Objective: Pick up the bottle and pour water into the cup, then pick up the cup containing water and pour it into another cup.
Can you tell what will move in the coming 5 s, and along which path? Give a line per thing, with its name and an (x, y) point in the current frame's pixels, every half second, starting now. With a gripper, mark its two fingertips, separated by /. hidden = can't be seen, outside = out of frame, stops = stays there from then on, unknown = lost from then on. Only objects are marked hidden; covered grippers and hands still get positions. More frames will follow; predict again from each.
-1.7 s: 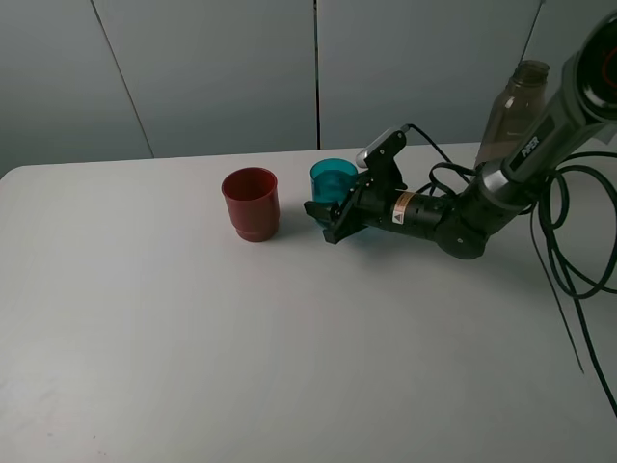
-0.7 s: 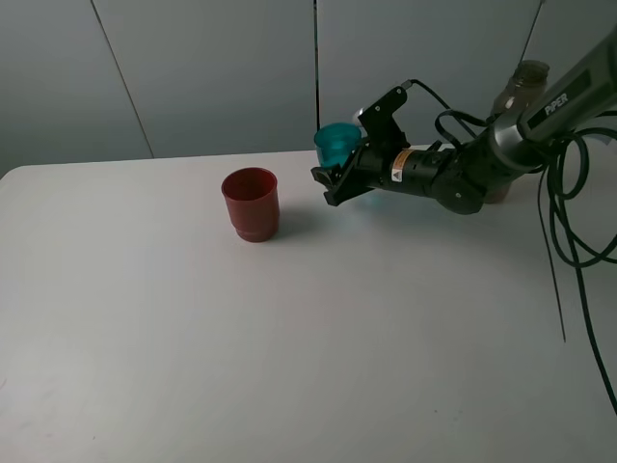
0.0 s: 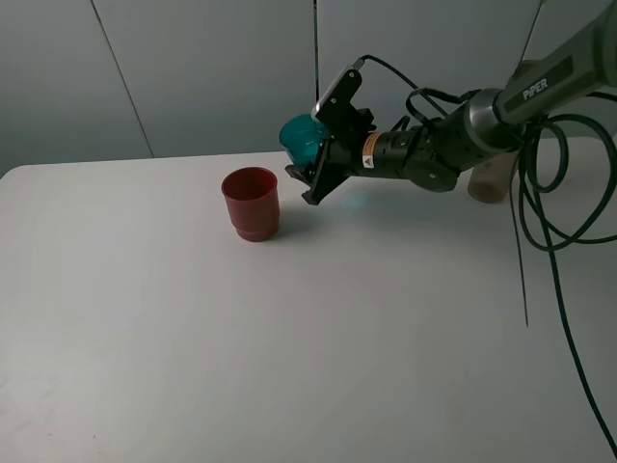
teal translucent cup: (311, 148) (303, 134) (295, 131) (289, 132) (282, 132) (279, 132) (277, 131) (274, 129) (272, 126) stops
black robot gripper: (287, 170)/(308, 140) (283, 158)/(301, 124) (280, 156)/(295, 118) (278, 158)/(288, 114) (275, 159)/(282, 110) (275, 159)/(278, 108) (276, 159)/(274, 106) (278, 156)/(269, 105) (280, 152)/(263, 103) (282, 148)/(259, 102) (283, 146)/(255, 103)

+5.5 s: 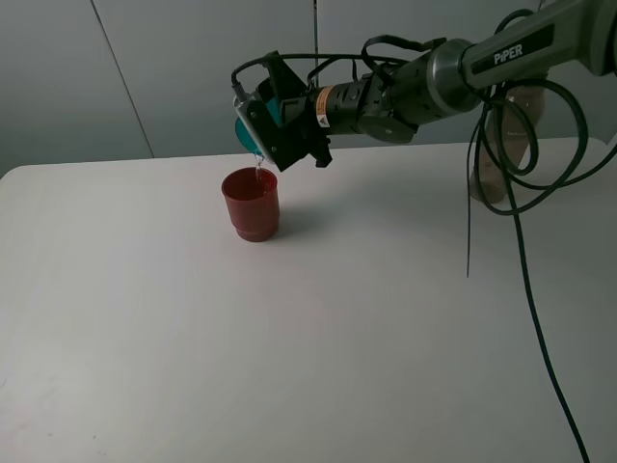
teal translucent cup: (264, 122) (257, 119) (257, 117) (263, 109) (276, 92) (334, 100) (394, 151) (410, 175) (408, 171) (405, 181) (403, 180)
black robot gripper: (281, 143)/(250, 101) (274, 139)/(244, 98) (272, 139)/(244, 96) (268, 132)/(254, 89) (260, 117)/(276, 76) (306, 119)/(335, 93) (362, 160)/(399, 147) (381, 181)/(418, 168) (377, 177)/(418, 163) (374, 185)/(415, 172) (370, 183)/(413, 171)

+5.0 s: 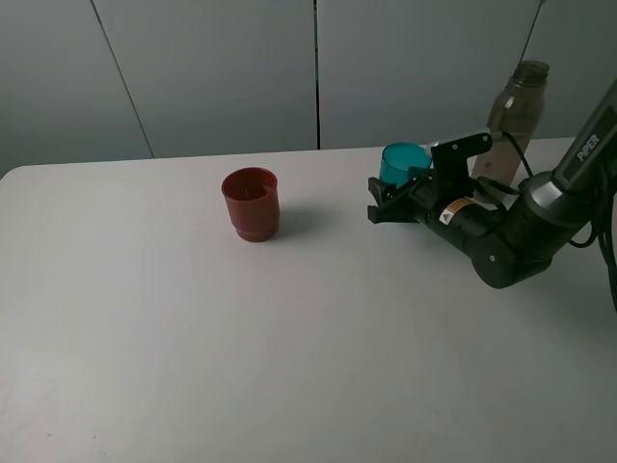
teal translucent cup: (403, 179) (401, 192) stops
black robot gripper: (370, 183)/(413, 171) (369, 196)/(411, 184) (359, 195)/(419, 178) (365, 192)/(421, 174) (409, 179)/(451, 165) (488, 148)/(523, 137) outside outside outside outside outside

